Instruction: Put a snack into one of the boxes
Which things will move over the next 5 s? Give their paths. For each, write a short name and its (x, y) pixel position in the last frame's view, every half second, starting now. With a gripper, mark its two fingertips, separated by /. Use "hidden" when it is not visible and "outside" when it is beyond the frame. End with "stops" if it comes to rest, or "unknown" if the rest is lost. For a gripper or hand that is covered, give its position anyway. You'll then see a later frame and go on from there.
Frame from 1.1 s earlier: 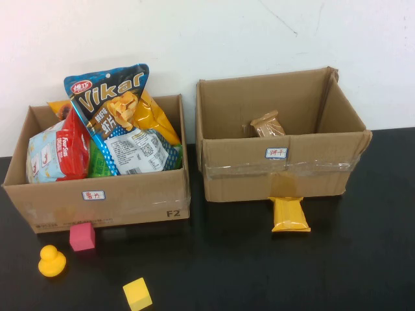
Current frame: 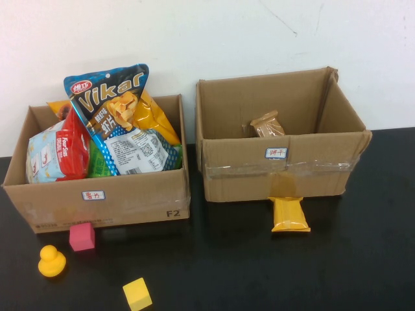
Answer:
yellow snack packet: (289, 214) (289, 214) (289, 214) (289, 214) (289, 214) (289, 214) (289, 214) (289, 214) (288, 213) (285, 213) (278, 196)
robot's right gripper: outside outside outside outside outside (357, 157)/(374, 152) (271, 184)/(307, 179) (267, 195)/(302, 192) (275, 191)/(306, 184) (285, 198)/(300, 194) (276, 205)/(287, 201)

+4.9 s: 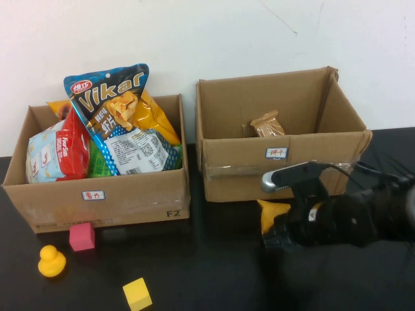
yellow snack packet: (278, 219) (279, 106) hidden hidden hidden hidden hidden hidden hidden hidden hidden
robot's right gripper: (277, 203)/(287, 199) (277, 93)/(288, 87) (275, 85)/(305, 71) (331, 7)/(331, 6) outside outside outside outside outside stops

